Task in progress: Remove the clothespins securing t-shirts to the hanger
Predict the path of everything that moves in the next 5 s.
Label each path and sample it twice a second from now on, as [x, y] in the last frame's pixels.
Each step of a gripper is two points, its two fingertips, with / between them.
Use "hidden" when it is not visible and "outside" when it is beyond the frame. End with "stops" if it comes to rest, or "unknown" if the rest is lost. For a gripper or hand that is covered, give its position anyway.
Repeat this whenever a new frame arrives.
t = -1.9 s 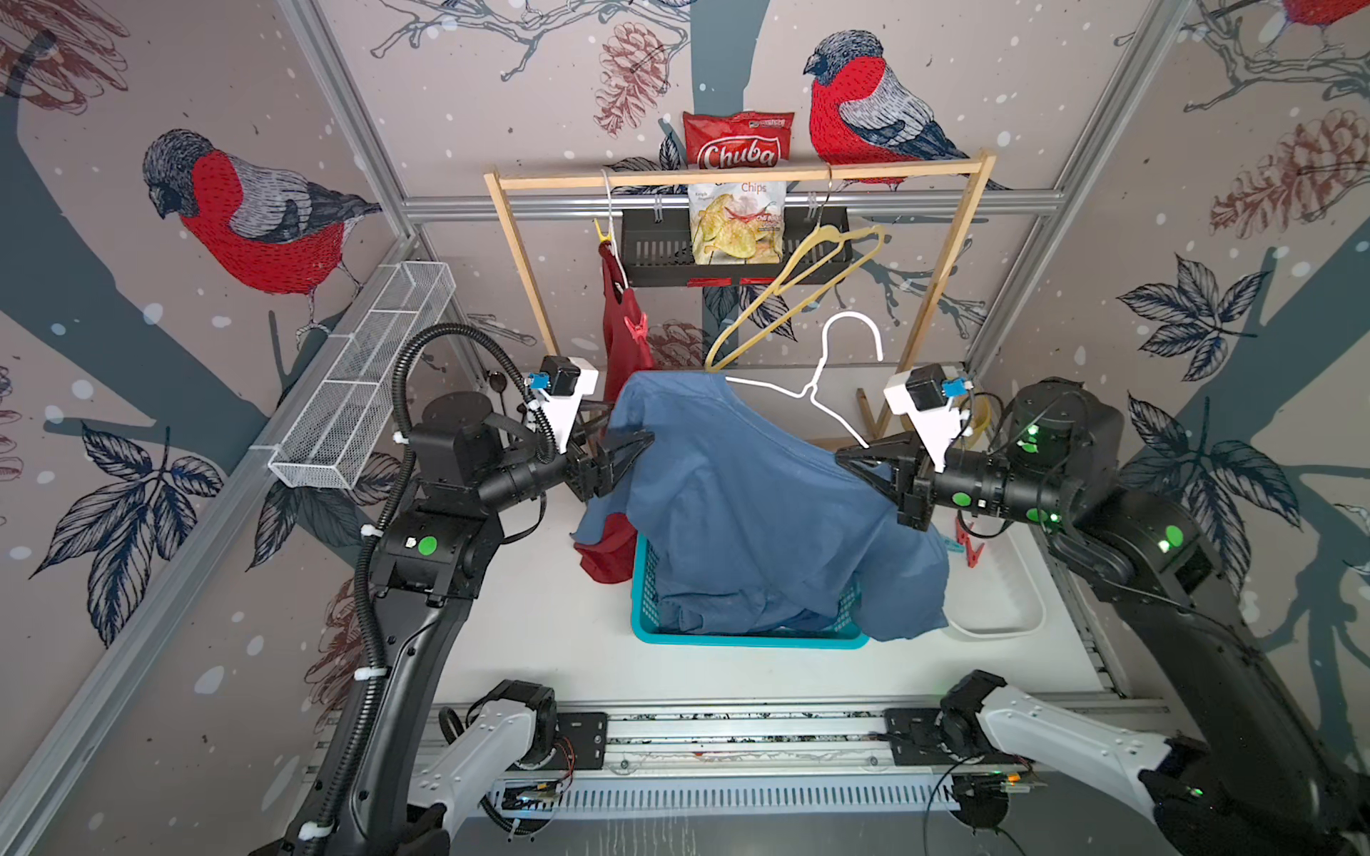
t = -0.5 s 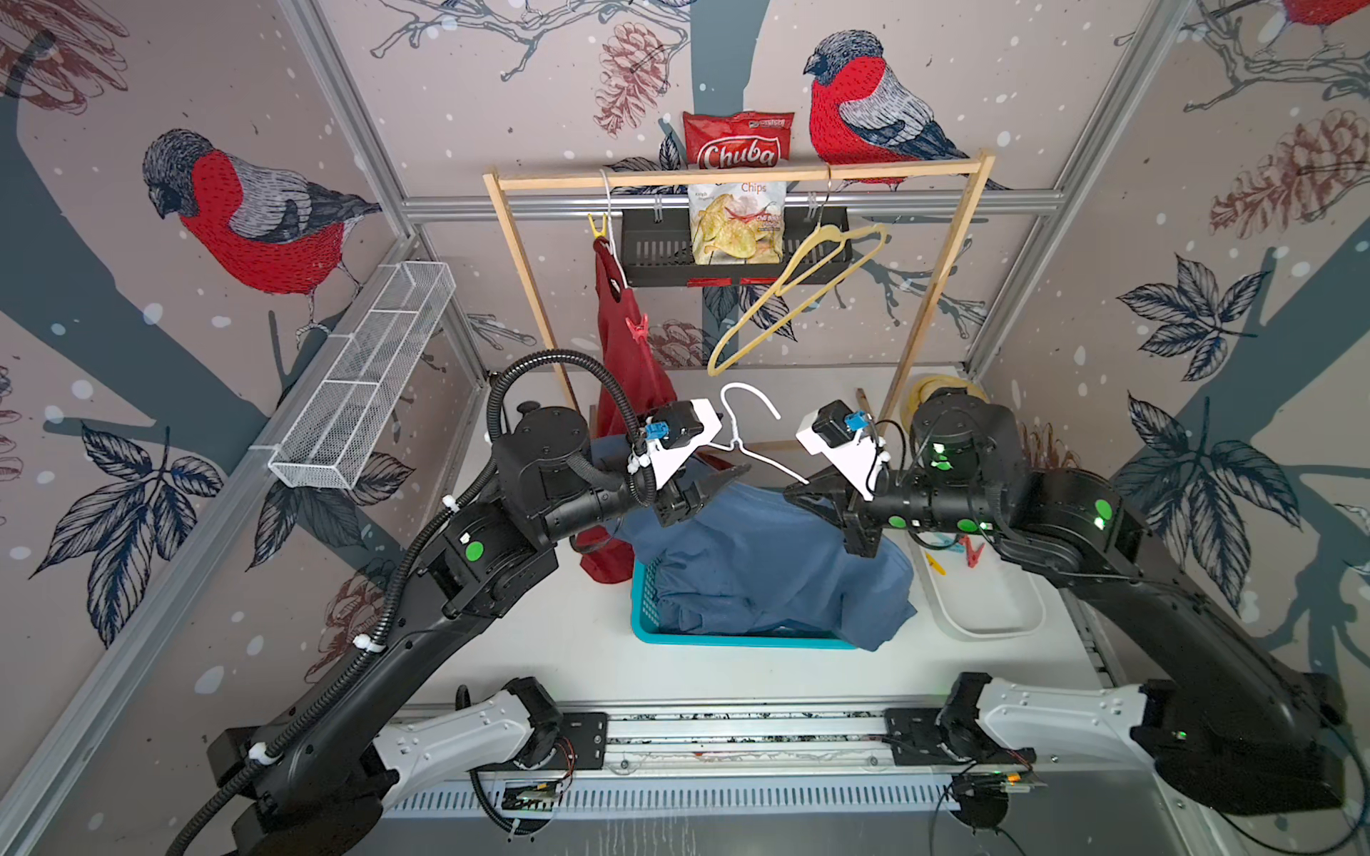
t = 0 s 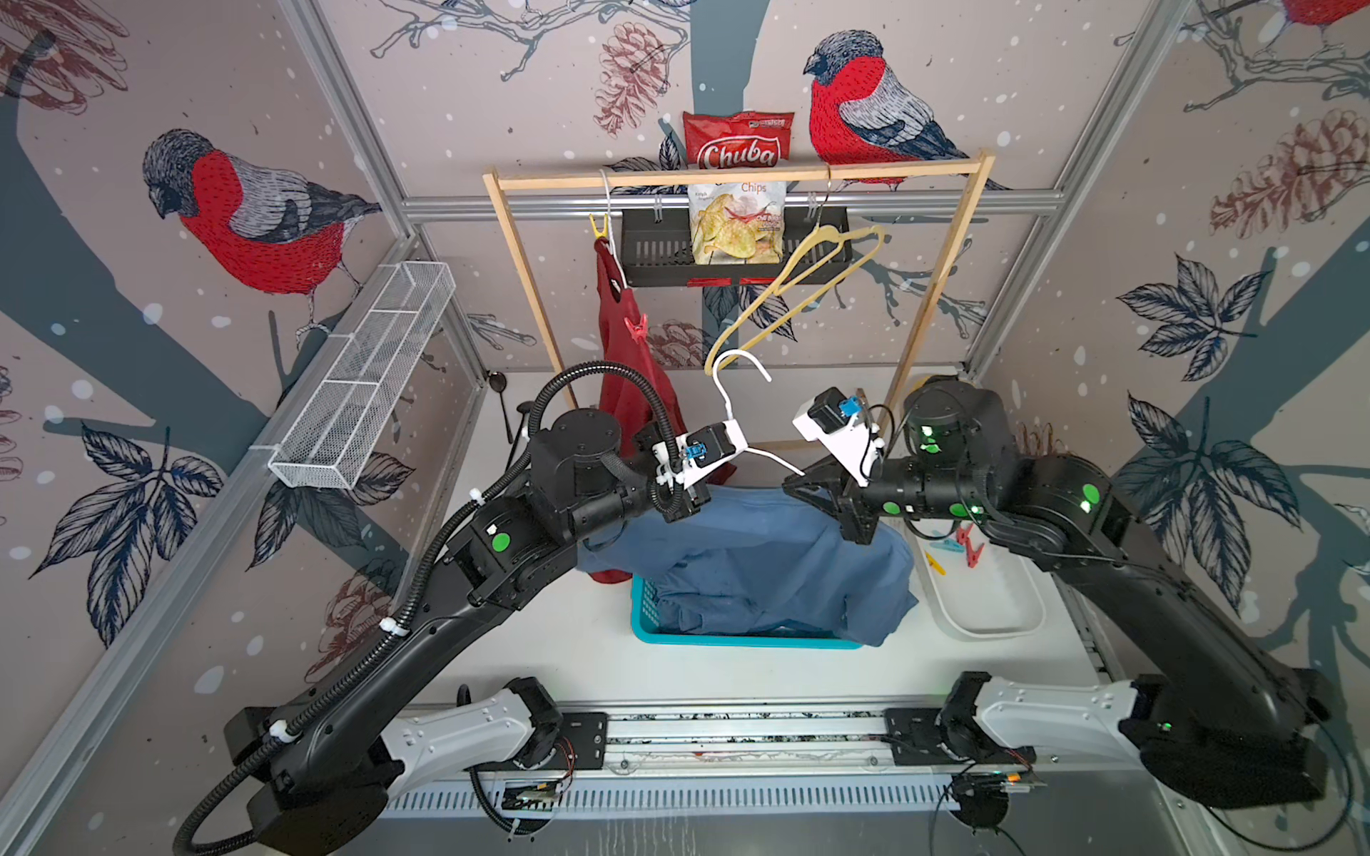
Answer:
blue t-shirt: [758, 561] [737, 540] [717, 520] [714, 526] [729, 520] [749, 521] [744, 531] [744, 539] [740, 546] stops
white wire hanger: [739, 456] [711, 447] [685, 439] [689, 447] [692, 435] [697, 422] [728, 407] [769, 405] [791, 415] [796, 427] [790, 439]
robot's left gripper: [733, 439]/[735, 444] [693, 424]/[694, 426] [680, 430]/[681, 432] [681, 434]/[682, 436] [674, 434]/[676, 437] [657, 431]/[658, 433] [674, 406]/[675, 408] [718, 414]/[719, 416] [739, 414]/[740, 416] [752, 424]/[753, 426] [749, 431]/[750, 433]
robot's right gripper: [786, 488]/[788, 484] [831, 453]/[865, 415] [862, 449]/[902, 412] [841, 458]/[848, 448] [889, 428]/[891, 427] [897, 430]/[898, 430] [852, 470]/[854, 470] [863, 489]/[867, 489] [863, 485]/[880, 486] [922, 441]/[956, 441] [953, 422]/[994, 416]

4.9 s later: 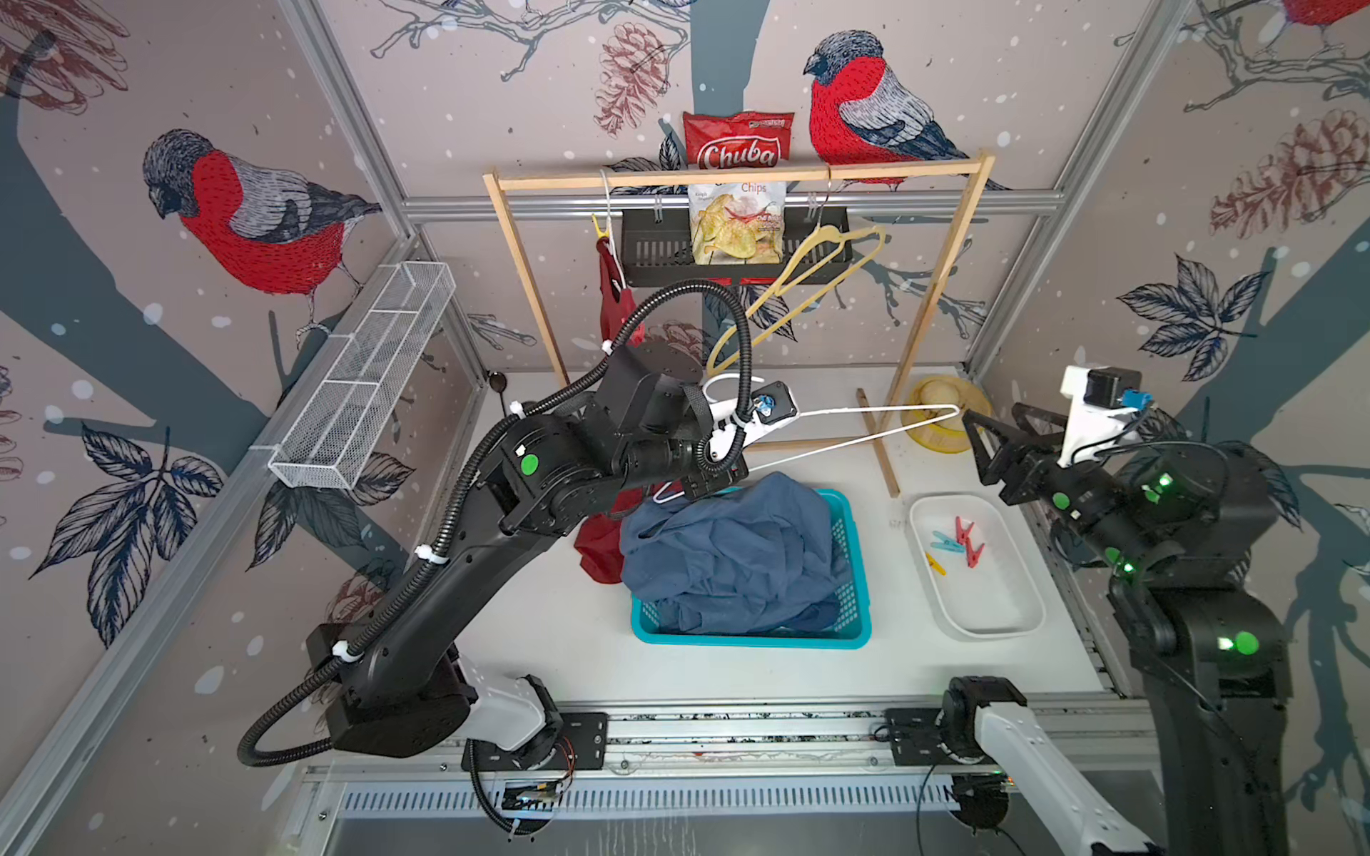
white wire hanger: [796, 437] [763, 447] [732, 459] [736, 509] [733, 527] [733, 509] [770, 490] [781, 401] [788, 300] [808, 241] [839, 233]
robot's left gripper: [754, 434]/[755, 436] [684, 419]/[686, 421] [708, 464]/[710, 465] [743, 495]/[744, 496] [743, 504]/[743, 506] [736, 472]/[751, 503] [697, 467]/[714, 502] [704, 475]/[705, 477] [726, 390]/[728, 391] [776, 309]/[778, 309] [813, 295]/[815, 295]
robot's right gripper: [966, 413]/[1011, 407] [832, 485]/[858, 474] [834, 458]/[861, 444] [764, 494]/[795, 447] [781, 474]/[788, 461] [805, 471]/[807, 468] [826, 474]/[828, 471] [825, 480]/[850, 445] [863, 430]/[916, 407] [855, 463]/[900, 448] [846, 481]/[888, 466]

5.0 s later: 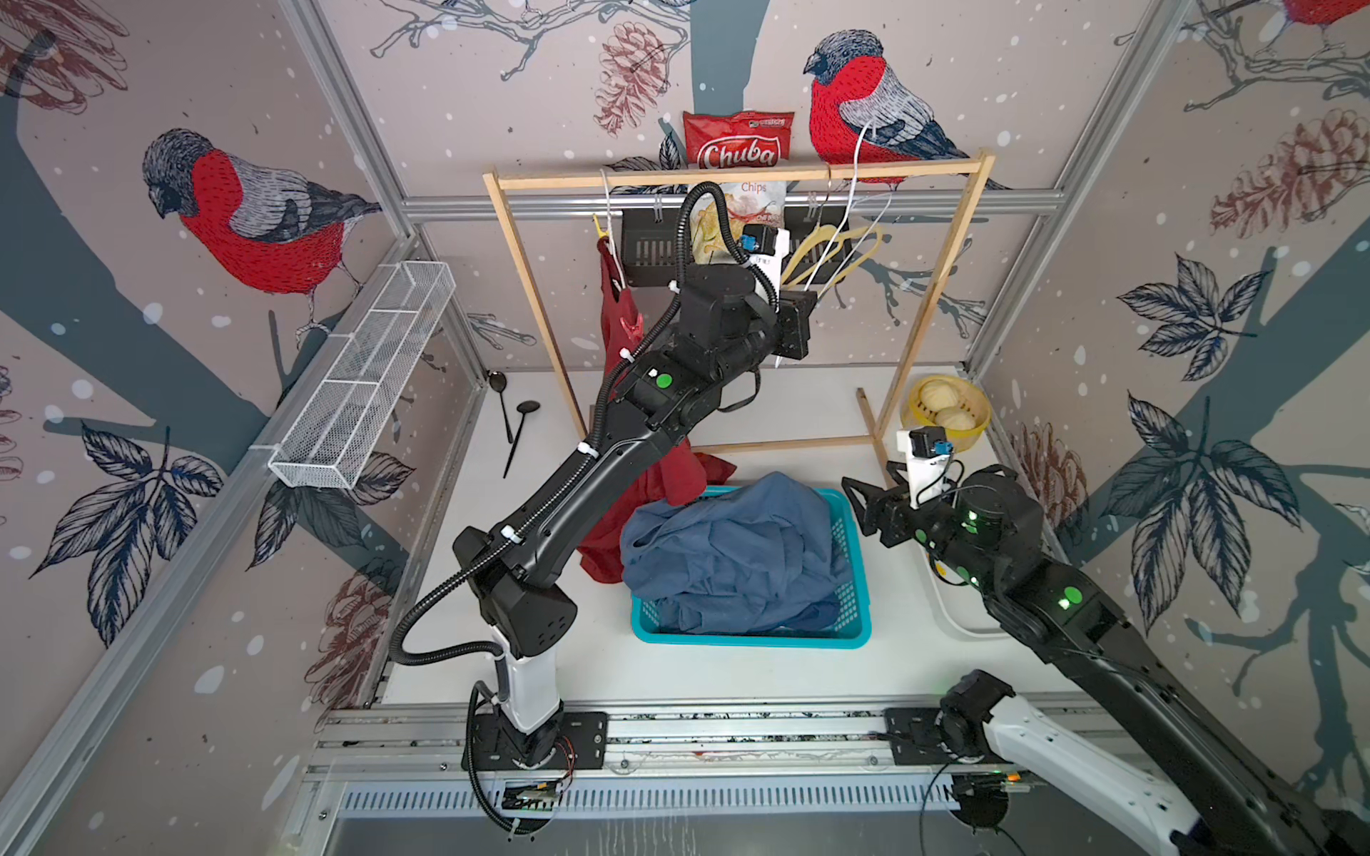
white wire hanger: [839, 231] [843, 257] [845, 262] stops
red t-shirt: [636, 439] [636, 439] [636, 439] [636, 439] [635, 438] [631, 430] [634, 411] [611, 402] [561, 403] [503, 401] [568, 447]
white wire hanger: [619, 274] [619, 274] [619, 274] [619, 274] [621, 274] [637, 272] [638, 258] [593, 245] [519, 226] [478, 183] [606, 246]
yellow clothespin: [602, 227] [602, 227] [602, 227] [602, 227] [608, 224] [652, 209] [685, 206] [685, 189] [653, 161] [661, 114] [816, 220]
pink clothespin: [636, 330] [636, 330] [636, 330] [636, 330] [633, 329] [613, 324] [597, 302] [523, 310] [416, 332] [331, 307] [433, 311]
robot's left gripper: [812, 296]/[813, 296] [821, 317]/[822, 317] [792, 313]/[823, 318] [612, 332]/[652, 338] [615, 362]/[655, 367] [621, 354]/[625, 355] [595, 325]/[597, 326] [556, 354]/[559, 355] [406, 364]/[409, 365] [327, 359]/[331, 360] [410, 334]/[413, 337]
robot's right gripper: [846, 480]/[887, 466] [852, 485]/[894, 470] [859, 470]/[899, 453] [824, 450]/[854, 434] [772, 457]/[809, 436] [778, 459]/[818, 438] [778, 448]/[819, 424] [779, 436]/[819, 413] [830, 394]/[867, 375] [847, 387]/[883, 372] [874, 396]/[911, 382]

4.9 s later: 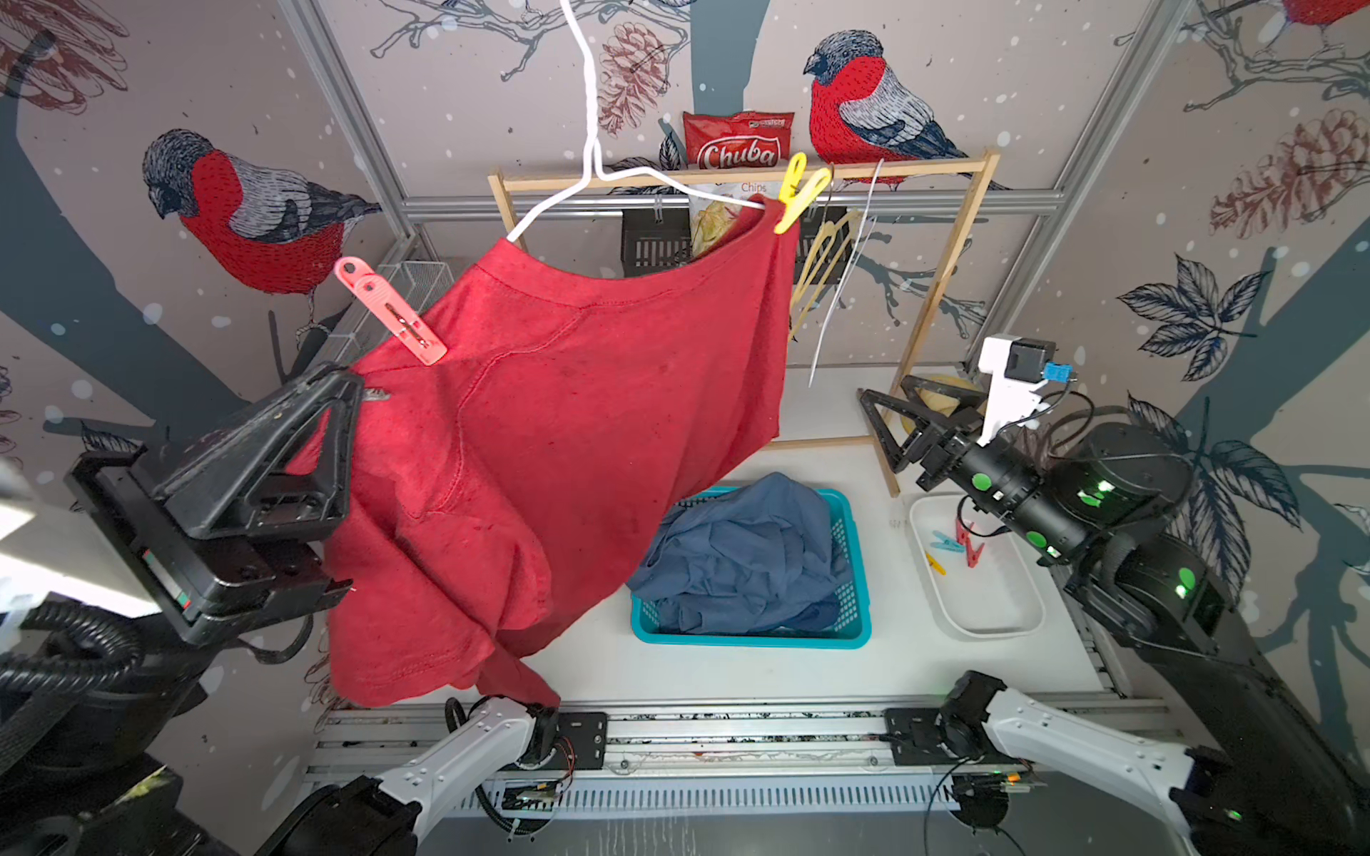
red t-shirt: [544, 445] [663, 453] [718, 466] [753, 446] [798, 396] [771, 454] [749, 503] [742, 518] [742, 530] stops
white wire hanger: [574, 229] [733, 313] [799, 362] [871, 343] [959, 270] [846, 336] [775, 398] [752, 413] [737, 430] [732, 440] [736, 442]
yellow clothespin: [798, 193] [886, 332] [929, 413] [980, 431] [1042, 392] hidden hidden hidden hidden hidden hidden
pink clothespin: [390, 310] [605, 315] [699, 333] [769, 290] [850, 190] [728, 300] [679, 379] [651, 393] [641, 396] [640, 398] hidden
robot's left gripper: [358, 353]/[361, 357] [614, 327]/[616, 330] [653, 343]/[654, 346] [668, 349]/[669, 352] [641, 293]/[661, 347] [584, 293]/[625, 323] [635, 310]/[668, 342] [709, 348]/[739, 381] [731, 384]/[756, 418] [734, 412]/[736, 416] [726, 405]/[727, 407]
robot's right gripper: [867, 394]/[904, 381] [951, 371]/[990, 343] [839, 362]/[894, 319] [870, 354]/[874, 350] [990, 253]/[994, 251] [903, 315]/[906, 313] [832, 384]/[834, 382] [792, 409]/[794, 407] [772, 426]/[773, 424] [768, 440]/[769, 438] [796, 408]/[842, 361]

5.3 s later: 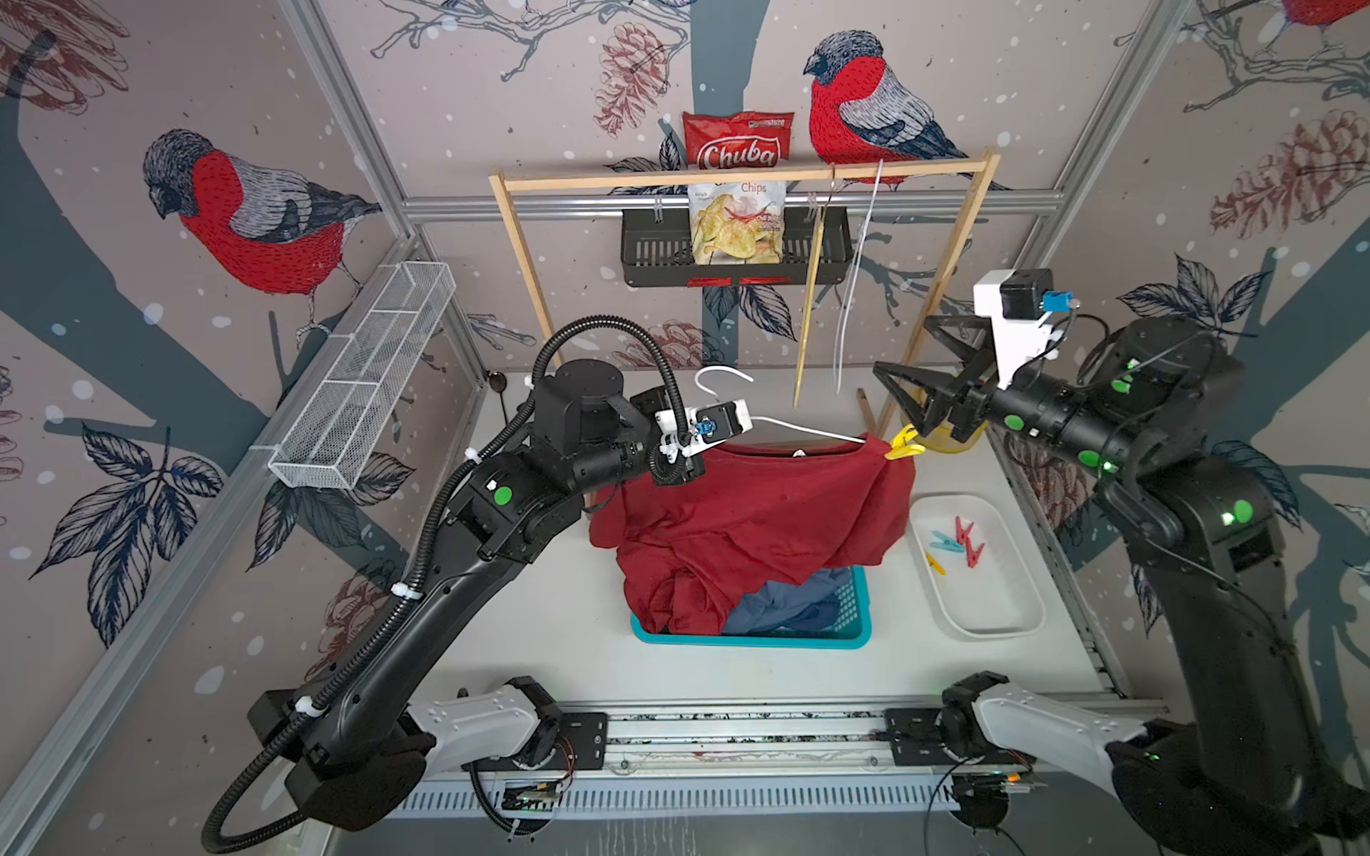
white wire hanger: [739, 443] [725, 454] [716, 452] [713, 451] [710, 450] [709, 452] [707, 444] [702, 437] [700, 437] [712, 436] [758, 430]
yellow clothespin: [905, 445] [883, 467] [878, 459] [880, 455] [878, 460] [873, 473] [881, 453] hidden [948, 518] [944, 524] [942, 529]
robot's left gripper: [729, 415]/[729, 417] [703, 431]/[704, 433] [704, 435]/[704, 438] [704, 430]/[704, 432] [697, 433]/[697, 436] [697, 433]/[697, 436] [694, 431]/[695, 433] [686, 425]/[686, 427] [688, 424]/[689, 426] [690, 420]/[691, 422] [752, 415]/[753, 417]
robot's right gripper: [873, 366]/[919, 324] [858, 450]/[875, 399] [854, 464]/[873, 415] [858, 470]/[863, 437] [863, 475]/[863, 449] [862, 466]/[862, 453] [873, 443]/[876, 432] [948, 412]/[960, 412] [976, 471]/[1004, 483] [968, 438]/[997, 448] [869, 380]/[899, 362]

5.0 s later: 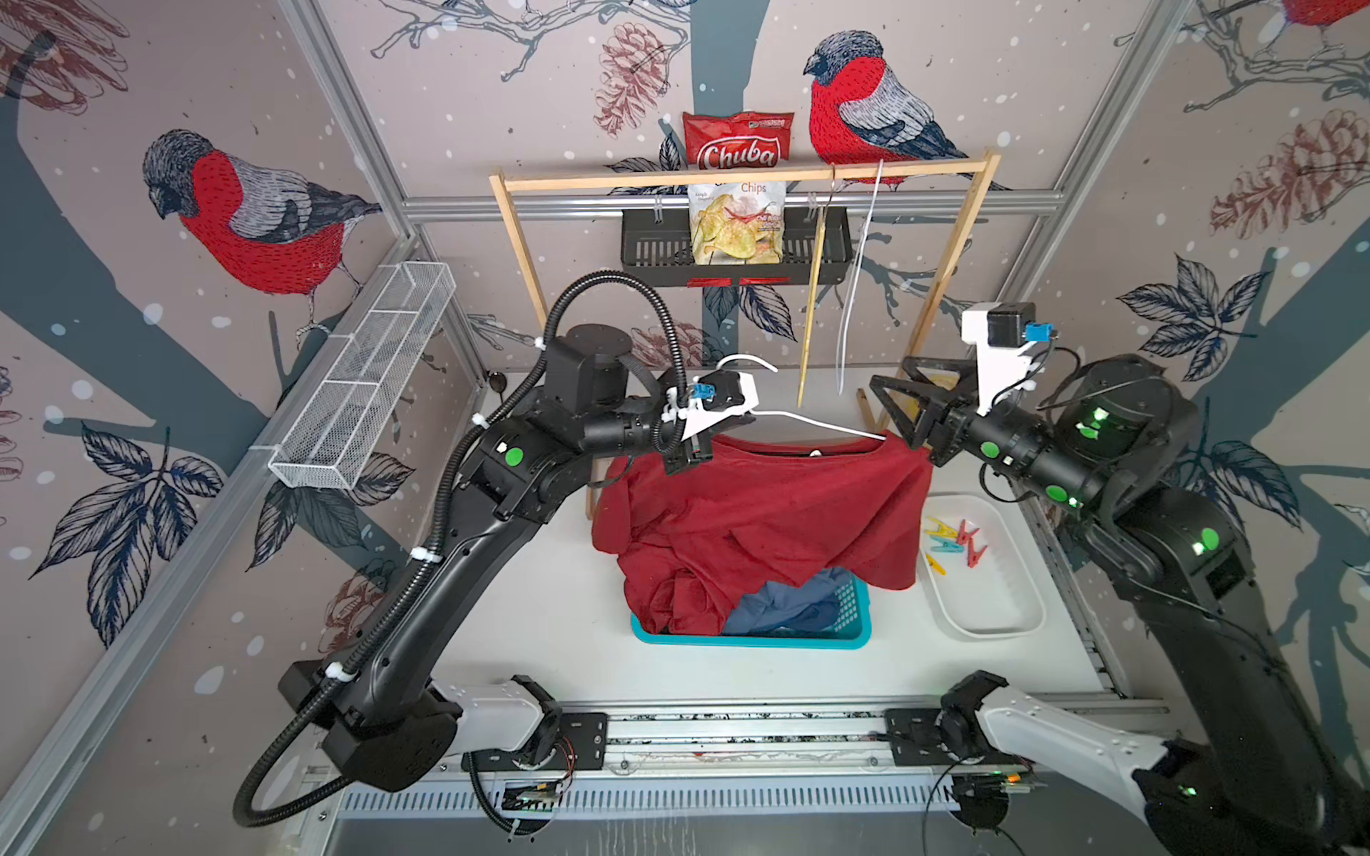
red t-shirt: [758, 522] [759, 531] [760, 537] [762, 538] [765, 539] [766, 540] [765, 541] [758, 540] [745, 546] [740, 554] [741, 556]
white wire hanger: [758, 430] [781, 440] [798, 452] [801, 457] [803, 462] [805, 466] [803, 465] [791, 462] [753, 465] [736, 480] [739, 488]
pink clothespin: hidden hidden hidden hidden hidden [687, 440] [686, 454] [675, 438] [659, 420] [648, 424] [660, 438]
robot's left gripper: [752, 415]/[752, 417] [789, 429]/[790, 431] [795, 428]/[795, 430] [738, 372]/[757, 431] [685, 399]/[698, 454] [696, 416]/[699, 456] [694, 440]/[694, 444] [677, 415]/[678, 419] [660, 390]/[662, 394] [641, 400]/[644, 401] [648, 411]/[651, 411]
robot's right gripper: [869, 380]/[899, 362] [805, 437]/[836, 403] [810, 437]/[812, 434] [820, 435]/[821, 432] [820, 465]/[820, 462] [818, 476]/[818, 474] [816, 474]/[816, 472] [814, 469]/[814, 467] [762, 475]/[762, 473] [741, 474]/[760, 462] [738, 484]/[764, 463]

